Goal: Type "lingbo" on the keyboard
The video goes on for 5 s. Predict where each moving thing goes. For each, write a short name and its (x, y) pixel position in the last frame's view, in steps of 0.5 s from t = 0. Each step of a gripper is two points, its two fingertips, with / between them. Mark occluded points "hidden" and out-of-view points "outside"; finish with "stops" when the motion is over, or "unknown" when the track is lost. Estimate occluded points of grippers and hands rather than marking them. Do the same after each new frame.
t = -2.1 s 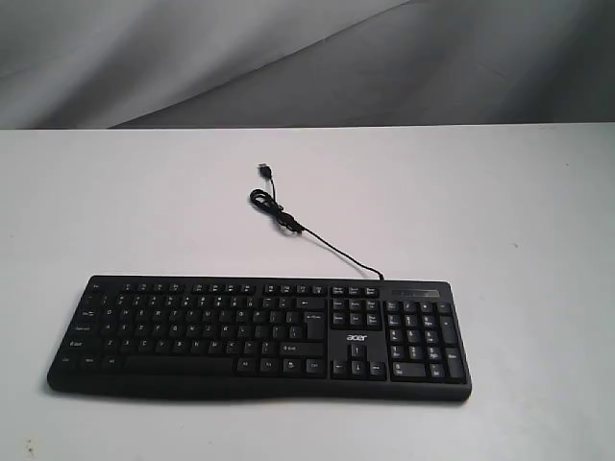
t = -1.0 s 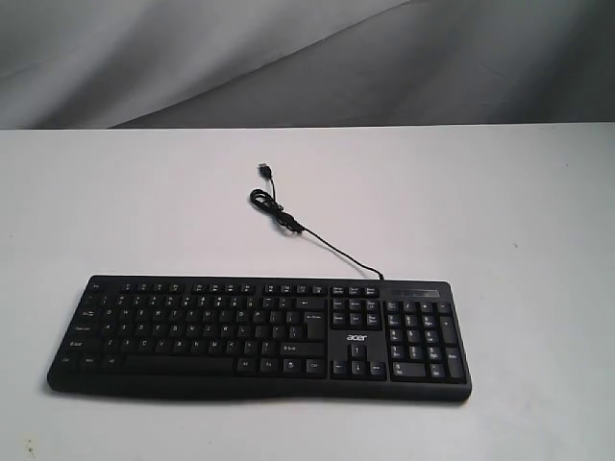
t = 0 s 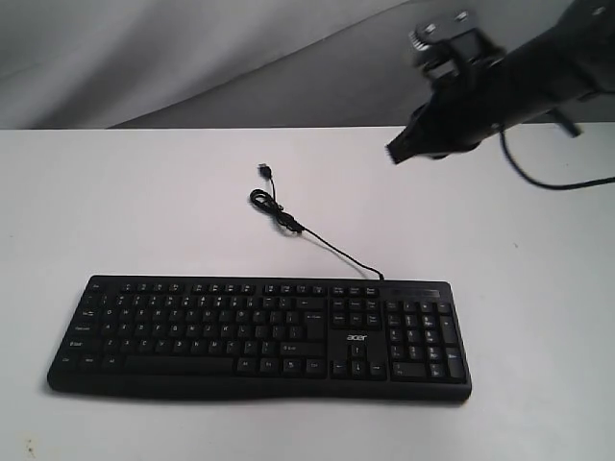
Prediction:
robot's right gripper: (395, 151)/(395, 151) (233, 281)/(233, 281) (231, 306)/(231, 306) (230, 318)/(230, 318) (233, 323)/(233, 323) (234, 329)/(234, 329) (220, 306)/(220, 306) (218, 306)/(218, 306) (218, 309)/(218, 309) (201, 310)/(201, 310) (191, 337)/(191, 337)

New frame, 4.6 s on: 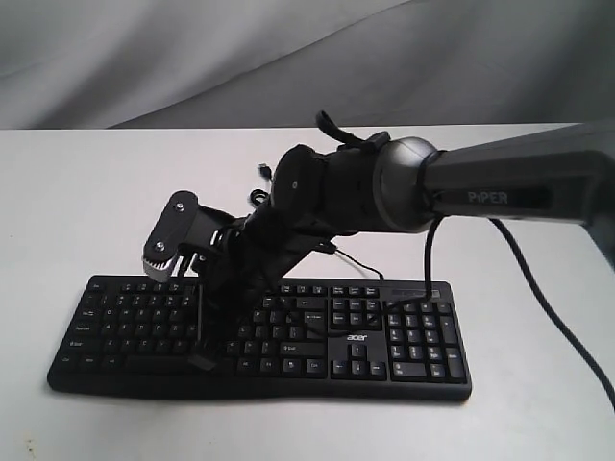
robot's right gripper: (195, 316)/(195, 316) (191, 340)/(191, 340) (189, 338)/(189, 338) (191, 342)/(191, 342) (167, 317)/(167, 317) (162, 323)/(162, 323) (163, 321)/(163, 321) (166, 324)/(166, 324) (164, 337)/(164, 337) (168, 342)/(168, 342) (170, 344)/(170, 344)

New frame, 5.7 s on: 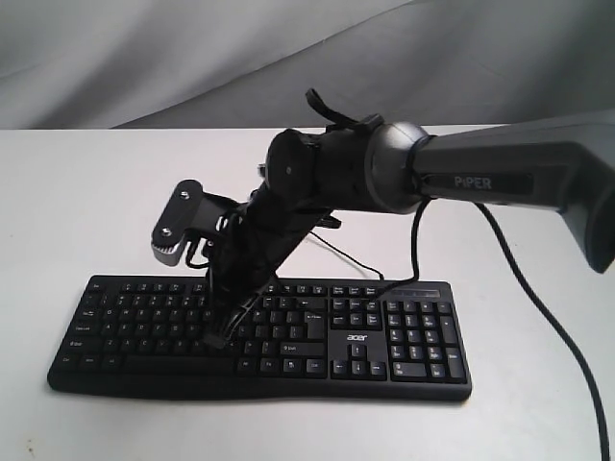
robot's right gripper: (209, 303)/(209, 303) (228, 306)/(228, 306) (233, 313)/(233, 313) (234, 316)/(234, 316) (218, 245)/(218, 245) (207, 51)/(207, 51) outside (405, 35)/(405, 35) outside outside outside

